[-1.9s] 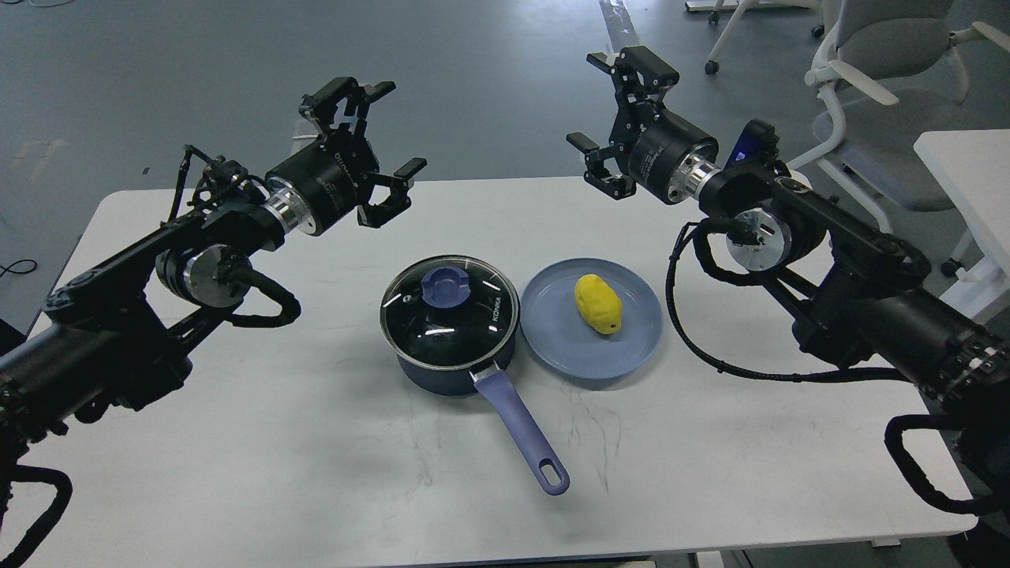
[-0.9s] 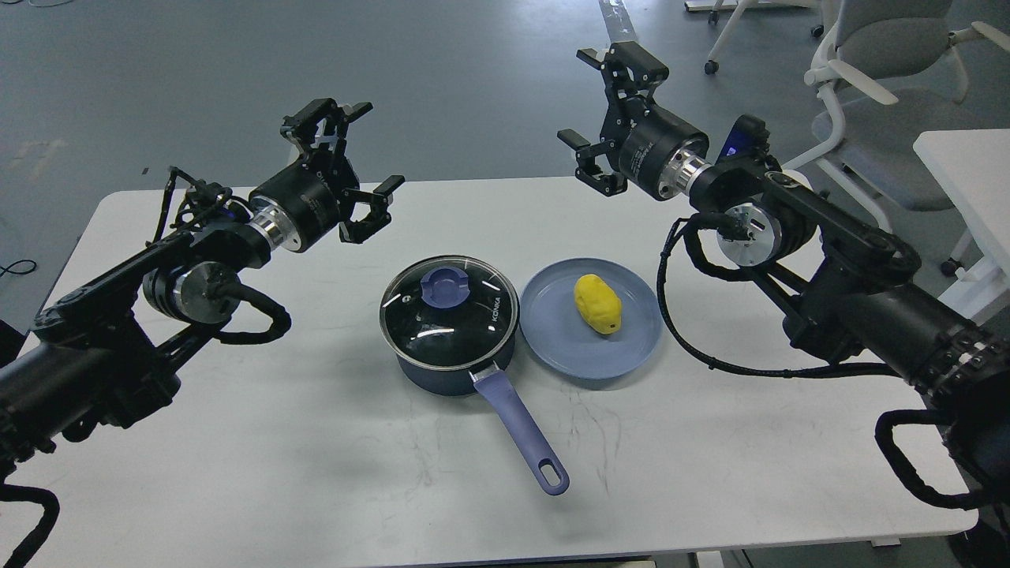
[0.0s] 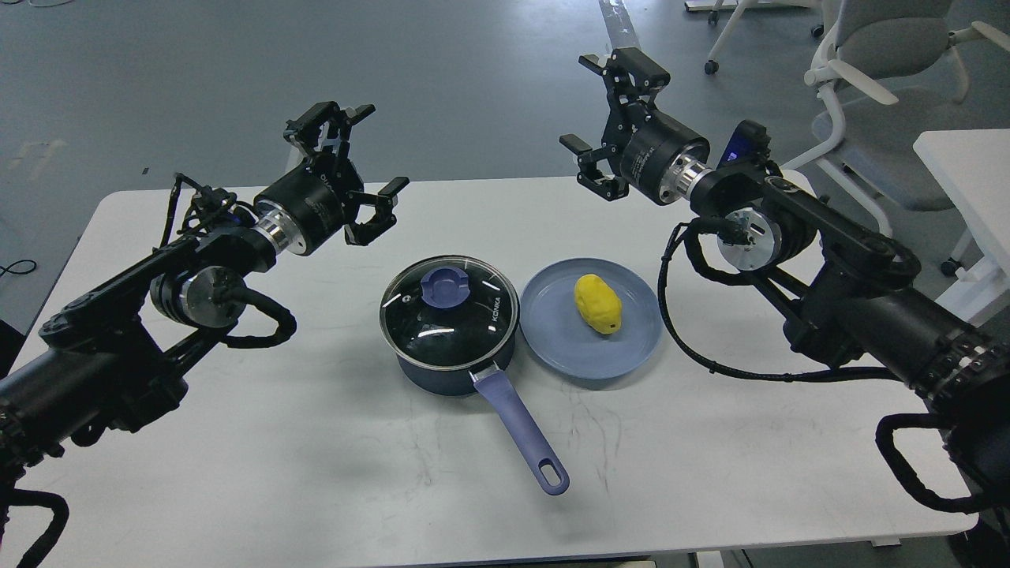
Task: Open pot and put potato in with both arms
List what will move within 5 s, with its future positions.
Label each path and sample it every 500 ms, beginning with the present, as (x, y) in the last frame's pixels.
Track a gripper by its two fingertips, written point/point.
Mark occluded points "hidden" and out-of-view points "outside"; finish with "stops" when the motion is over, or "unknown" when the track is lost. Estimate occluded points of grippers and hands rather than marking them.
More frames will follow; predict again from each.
glass lid with blue knob: (450, 311) (450, 311) (450, 311) (450, 311) (450, 311) (450, 311) (450, 311) (450, 310) (446, 299) (374, 270) (293, 263)
robot's left gripper: (358, 107)/(393, 172) (355, 103)/(389, 169) (397, 79)/(378, 115) (477, 223)/(435, 188) (499, 282)/(464, 228) (489, 301)/(454, 250) (484, 308)/(450, 257) (472, 293)/(456, 272) (459, 284)/(447, 267) (411, 232)/(397, 214) (298, 234)/(280, 223)
robot's right gripper: (586, 60)/(566, 134) (584, 58)/(564, 131) (601, 57)/(577, 130) (668, 59)/(632, 127) (686, 70)/(648, 135) (687, 73)/(649, 138) (684, 73)/(646, 138) (683, 71)/(646, 136) (679, 67)/(641, 132) (679, 49)/(641, 117) (677, 53)/(639, 121)

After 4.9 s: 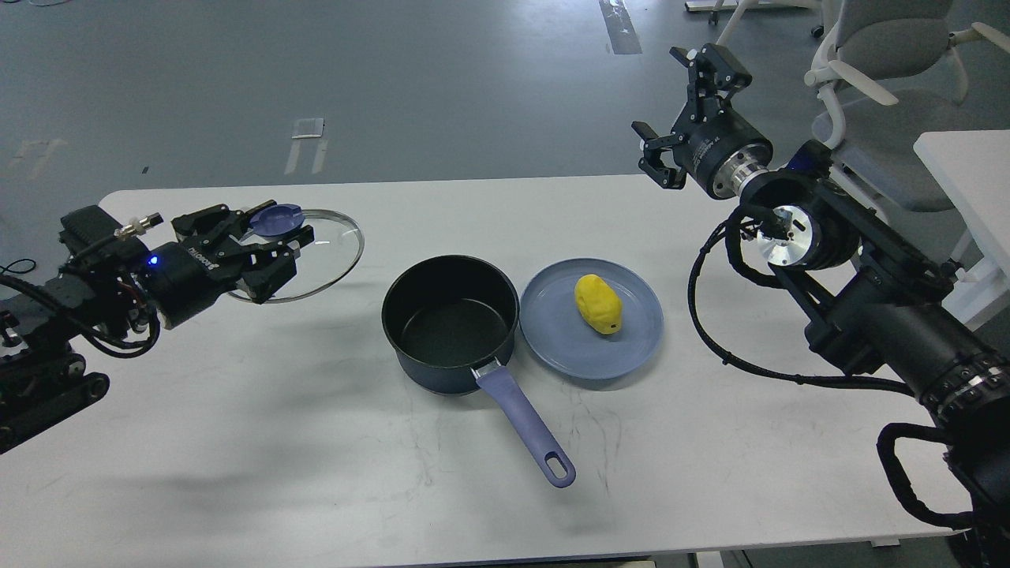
glass lid with blue knob: (297, 254) (273, 304) (271, 333) stops
robot's left gripper: (306, 221)/(289, 209) (281, 268)/(264, 260) (280, 298)/(263, 291) (284, 304)/(267, 297) (293, 313)/(253, 298) (299, 313)/(250, 296) (292, 256)/(242, 246) (176, 38)/(135, 66) outside/(244, 42) outside/(285, 51) (243, 34)/(279, 105)
robot's right gripper: (677, 53)/(639, 121) (677, 60)/(640, 127) (679, 60)/(642, 127) (680, 62)/(643, 129) (680, 64)/(643, 130) (681, 63)/(643, 130) (687, 62)/(650, 129) (694, 53)/(656, 121) (686, 49)/(658, 120) (624, 119)/(656, 148) (596, 246)/(641, 238)

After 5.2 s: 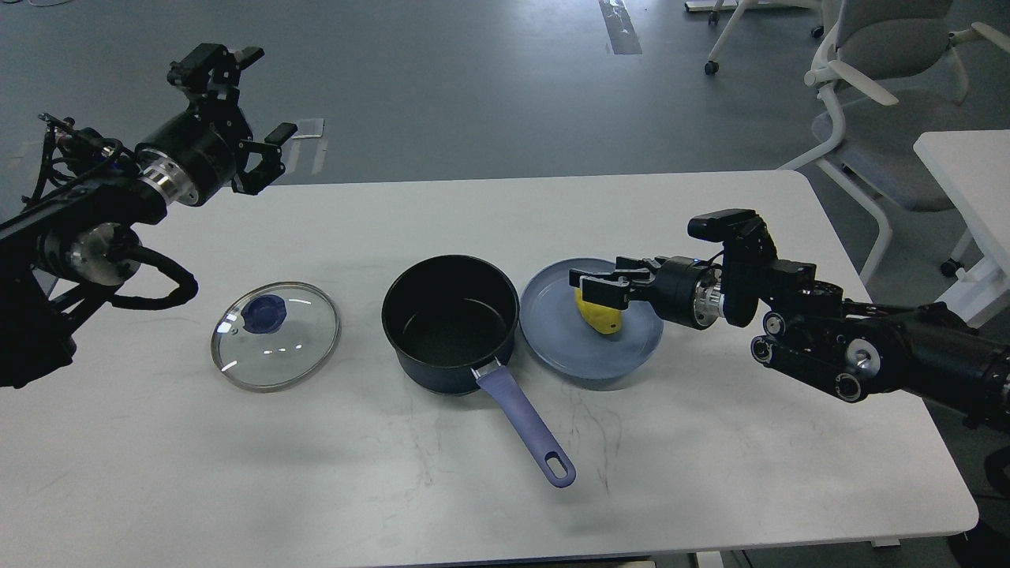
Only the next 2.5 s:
yellow potato: (598, 305) (598, 305) (584, 295) (523, 298) (463, 300) (437, 305)
robot's left gripper: (241, 47)/(277, 116) (227, 42)/(265, 112) (231, 46)/(267, 115) (228, 45)/(264, 115) (224, 49)/(261, 118) (222, 57)/(261, 124)
robot's right gripper: (574, 278)/(616, 267) (578, 293)/(615, 284) (569, 295)/(589, 289) (498, 225)/(515, 216) (437, 270)/(481, 245) (491, 90)/(517, 140)

